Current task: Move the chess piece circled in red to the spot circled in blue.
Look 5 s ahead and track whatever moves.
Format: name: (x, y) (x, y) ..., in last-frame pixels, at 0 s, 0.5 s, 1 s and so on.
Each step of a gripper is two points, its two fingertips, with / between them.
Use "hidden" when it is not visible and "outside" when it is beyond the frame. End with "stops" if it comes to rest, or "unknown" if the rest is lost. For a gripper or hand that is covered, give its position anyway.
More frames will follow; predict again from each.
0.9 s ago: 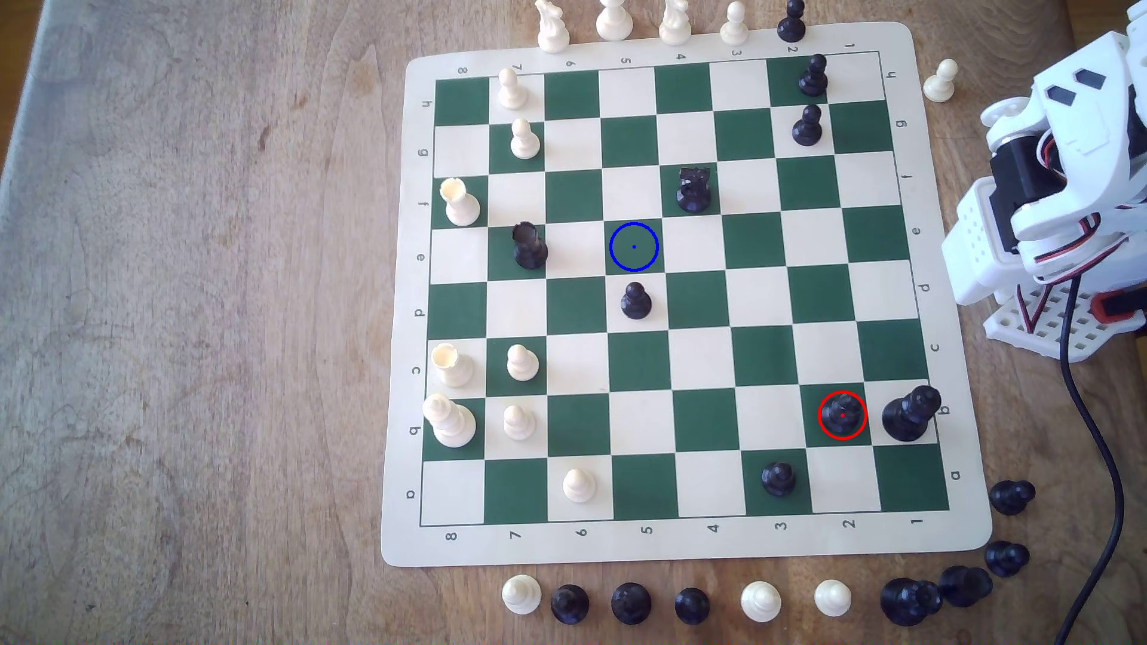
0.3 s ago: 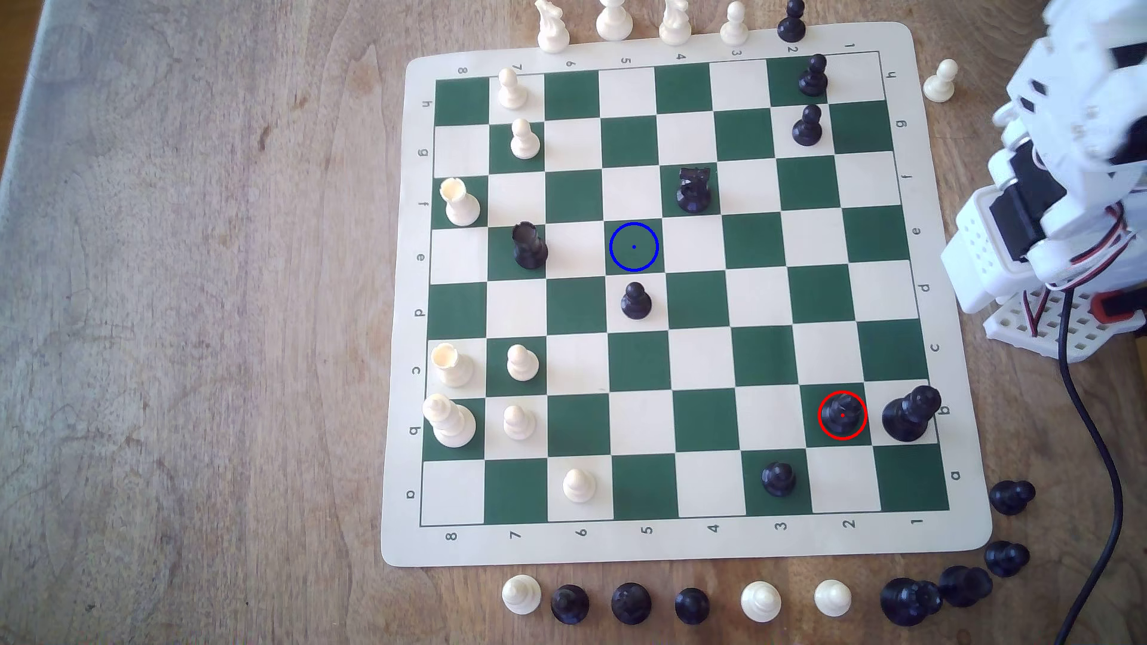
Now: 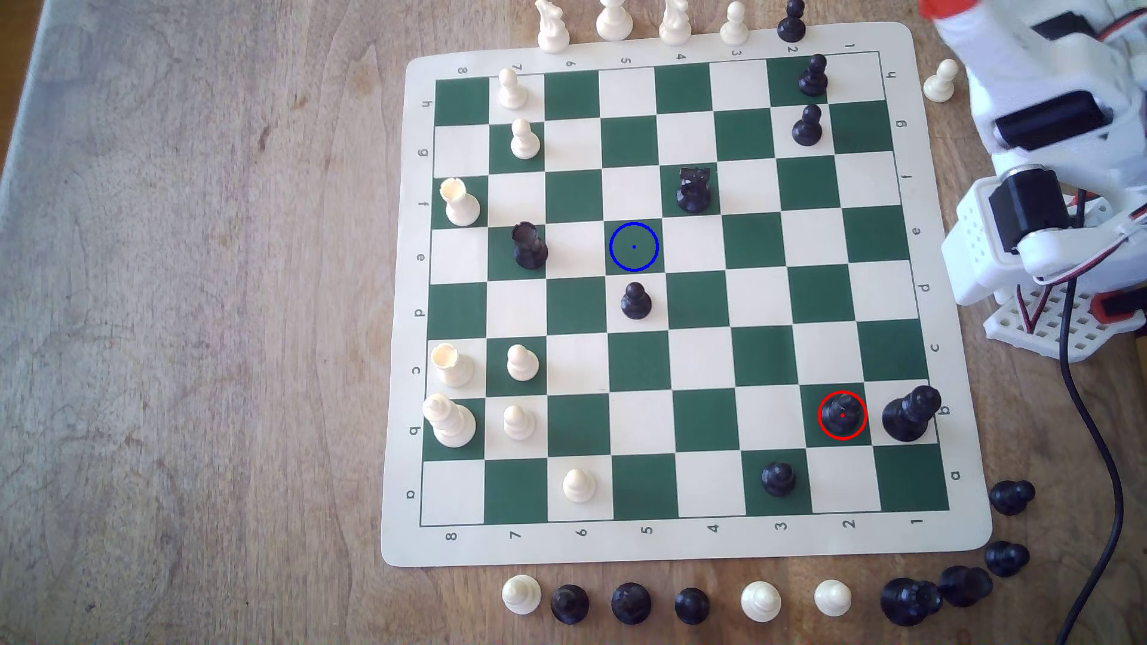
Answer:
black chess bishop: (842, 414) (842, 414) (842, 414) (842, 414) (842, 414) (842, 414) (841, 414) (836, 412) (830, 409) (798, 394) hidden
gripper: (892, 7)/(892, 6) (762, 171)/(762, 170) (835, 298)/(825, 285) (859, 364)/(843, 344) (864, 391)/(844, 366) (855, 405)/(834, 381) (843, 415)/(826, 395) (845, 418)/(829, 399) (856, 425)/(847, 415) (791, 384)/(784, 372) (688, 269)/(686, 257)

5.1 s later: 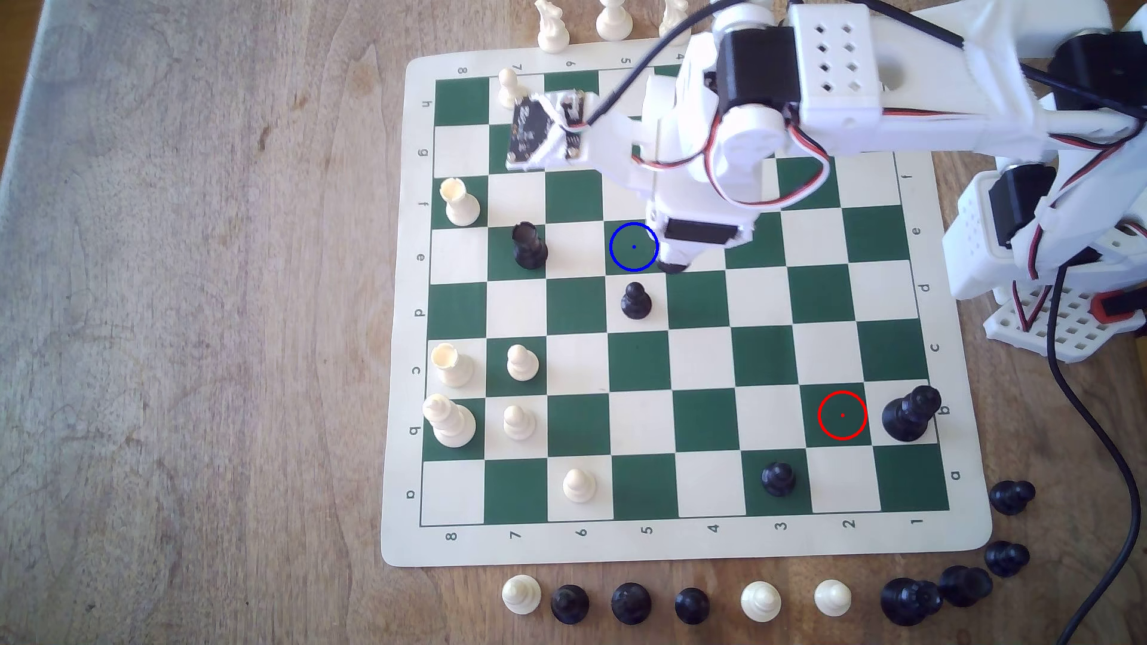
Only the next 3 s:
gripper: (670, 254)/(669, 242) (625, 225)/(625, 214) (628, 237)/(628, 226) (619, 243)/(620, 231) (620, 251)/(620, 240) (630, 253)/(630, 242) (630, 251)/(630, 240)

